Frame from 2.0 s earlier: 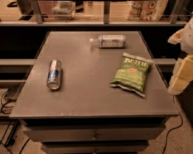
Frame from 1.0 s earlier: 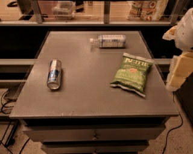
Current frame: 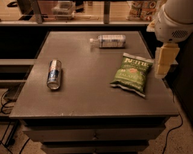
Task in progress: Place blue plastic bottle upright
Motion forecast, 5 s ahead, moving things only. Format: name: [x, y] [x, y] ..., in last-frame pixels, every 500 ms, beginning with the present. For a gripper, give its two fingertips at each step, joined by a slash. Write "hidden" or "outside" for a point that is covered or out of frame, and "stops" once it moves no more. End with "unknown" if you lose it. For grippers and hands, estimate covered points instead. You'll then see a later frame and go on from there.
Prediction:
robot gripper with yellow fingers: [160, 76]/[148, 30] [149, 74]/[137, 31] [137, 68]/[124, 30] [133, 63]/[120, 29] [128, 58]/[117, 27] [128, 58]/[117, 27] [120, 50]/[112, 24] [118, 50]/[111, 25] [117, 51]/[110, 27] [116, 52]/[109, 30] [117, 54]/[109, 32]

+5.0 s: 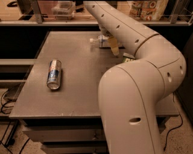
clear plastic bottle with blue label: [109, 41] [109, 41] [108, 41] [110, 38] [111, 36] [110, 34] [107, 32] [104, 31] [102, 32] [97, 33] [92, 32]
robot gripper with yellow fingers: [117, 54]/[109, 32] [117, 54]/[111, 35] [115, 48]/[112, 38] [116, 45]/[114, 35] [118, 44]/[115, 32] [115, 42]/[113, 30] [112, 42]/[110, 28] [109, 42]/[107, 29] [107, 44]/[105, 29] [99, 45]/[98, 30] [93, 46]/[93, 31]

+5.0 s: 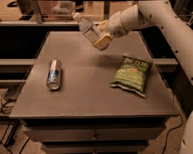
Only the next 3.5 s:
clear plastic bottle with blue label: [92, 32] [89, 33] [86, 33] [86, 34] [84, 35] [84, 37] [84, 39] [86, 40]
robot gripper with yellow fingers: [93, 46]/[93, 31] [89, 46]/[90, 32] [85, 47]/[87, 33] [84, 47]/[86, 34] [83, 49]/[85, 35] [82, 51]/[84, 38] [81, 53]/[84, 40] [82, 54]/[85, 41]

